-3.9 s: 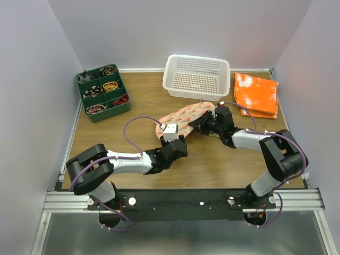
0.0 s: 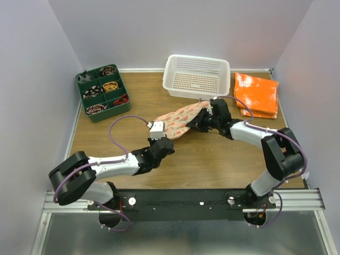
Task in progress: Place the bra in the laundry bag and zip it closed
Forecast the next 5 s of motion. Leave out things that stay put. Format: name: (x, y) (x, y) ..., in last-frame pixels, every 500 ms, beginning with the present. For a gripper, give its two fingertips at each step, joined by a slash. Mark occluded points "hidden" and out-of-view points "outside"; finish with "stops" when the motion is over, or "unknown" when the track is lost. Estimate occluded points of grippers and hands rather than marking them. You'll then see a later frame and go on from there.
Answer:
floral mesh laundry bag: (182, 120) (182, 121) (192, 121) (197, 120) (196, 120) (191, 121) (188, 122) (188, 120) stops
left gripper: (159, 134)/(161, 134) (159, 135)/(161, 135) (175, 138)/(177, 138) (189, 138)/(191, 138) (191, 139)/(193, 140) (185, 142)/(187, 142) (181, 144)/(183, 144) (187, 143)/(189, 144) (193, 142)/(195, 143) (194, 142)/(197, 142) (196, 141)/(198, 142)
right gripper: (186, 125)/(189, 127) (185, 127)/(194, 133) (193, 140)/(200, 149) (198, 139)/(202, 148) (198, 140)/(202, 147) (196, 142)/(199, 146) (195, 143)/(198, 145) (197, 141)/(200, 146) (199, 140)/(203, 146) stops

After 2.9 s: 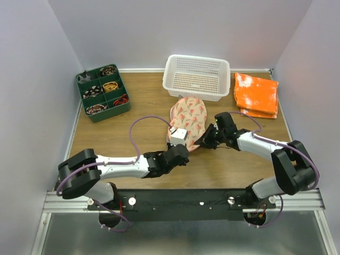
left gripper: (180, 144)/(182, 145) (186, 143)/(188, 144) (192, 143)/(194, 143) (194, 142)/(196, 143) (196, 142)/(198, 142) (194, 141)/(197, 142) (189, 141)/(191, 142) (186, 142)/(189, 143) (183, 144)/(185, 145) (187, 142)/(189, 143) (202, 137)/(204, 137)
right gripper: (194, 143)/(197, 145) (197, 142)/(200, 146) (199, 140)/(202, 146) (200, 140)/(203, 146) (200, 139)/(203, 146) (200, 140)/(202, 145) (198, 142)/(200, 143) (198, 142)/(201, 144) (200, 143)/(203, 145) (203, 143)/(205, 148) (205, 143)/(207, 154)

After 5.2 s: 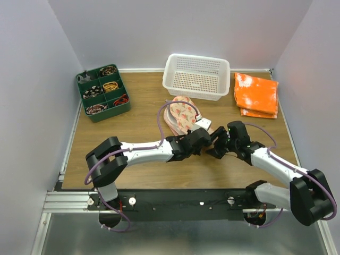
left gripper: (205, 136)/(207, 137) (204, 138)/(206, 138) (209, 134)/(211, 135) (208, 134)/(210, 135) (200, 136)/(202, 136) (193, 138)/(195, 138) (183, 139)/(189, 142) (184, 137)/(191, 142) (186, 134)/(190, 139) (185, 134)/(189, 140) (182, 133)/(187, 139)
right gripper: (206, 141)/(206, 152) (207, 135)/(209, 146) (209, 135)/(211, 143) (209, 136)/(210, 140) (206, 136)/(208, 138) (204, 137)/(207, 139) (206, 136)/(208, 138) (201, 135)/(210, 142) (200, 135)/(210, 143) (199, 138)/(208, 146) (198, 139)/(203, 144)

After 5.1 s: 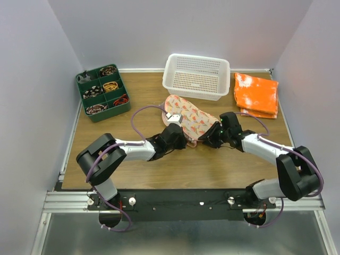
left gripper: (182, 133)/(187, 139) (181, 131)/(188, 138) (184, 134)/(190, 141) (185, 135)/(190, 140) (186, 132)/(192, 138) (186, 132)/(192, 138) (188, 133)/(194, 139) (190, 135)/(196, 140) (189, 130)/(198, 139) (187, 126)/(199, 137) (187, 125)/(200, 137)
right gripper: (198, 139)/(202, 143) (199, 139)/(201, 141) (199, 138)/(201, 140) (199, 136)/(201, 139) (197, 135)/(202, 140) (198, 137)/(203, 143) (200, 136)/(204, 139) (203, 134)/(204, 136) stops

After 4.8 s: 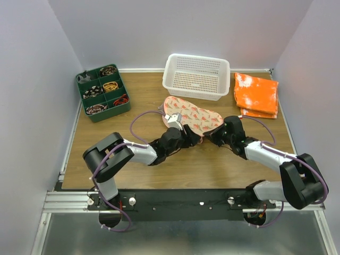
left gripper: (188, 125)/(201, 137) (186, 125)/(198, 136) (185, 126)/(196, 135) (186, 128)/(196, 137) (186, 129)/(196, 139) (186, 125)/(198, 137) (185, 126)/(195, 135) (184, 124)/(192, 132) (183, 122)/(189, 130) (183, 119)/(190, 128) (182, 118)/(192, 128)

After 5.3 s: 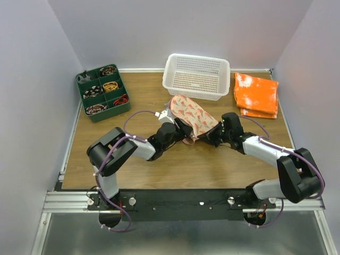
floral mesh laundry bag: (192, 117) (191, 117) (190, 116) (189, 115) (189, 115) (189, 115) (189, 115) (189, 115) (189, 115) (186, 118) (183, 122)
left gripper: (180, 118)/(192, 129) (179, 124)/(192, 135) (181, 127)/(193, 138) (184, 127)/(193, 137) (186, 125)/(194, 134) (186, 126)/(193, 133) (187, 125)/(194, 133) (188, 126)/(194, 134) (190, 129)/(194, 134) (188, 131)/(191, 135) (184, 132)/(188, 136)

